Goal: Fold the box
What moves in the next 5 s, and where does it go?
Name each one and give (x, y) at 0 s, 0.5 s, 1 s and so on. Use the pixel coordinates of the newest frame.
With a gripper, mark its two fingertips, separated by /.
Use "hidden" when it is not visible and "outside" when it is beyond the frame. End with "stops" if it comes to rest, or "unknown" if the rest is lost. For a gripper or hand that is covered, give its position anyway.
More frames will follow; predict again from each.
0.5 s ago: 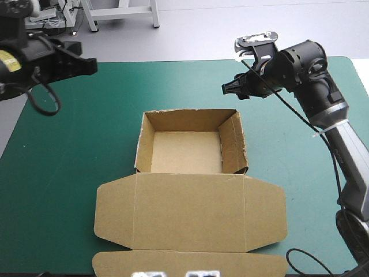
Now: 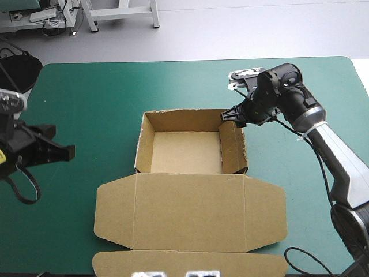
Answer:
open brown cardboard box: (190, 201) (192, 201) (195, 202) (206, 200) (248, 180) (278, 170) (296, 169) (308, 168) (306, 164) stops
left gripper: (73, 152)/(54, 132) (79, 193)/(60, 175) (85, 234)/(67, 219) (90, 249)/(73, 235) stops
right gripper: (224, 117)/(240, 125) (227, 130)/(239, 134) (230, 144)/(237, 144) (240, 144)/(245, 142) (292, 126)/(298, 125) (330, 126)/(335, 126) (353, 137)/(355, 137) (368, 135)/(368, 139) (368, 95)/(368, 104) (356, 90)/(364, 100) (314, 172)/(324, 167)

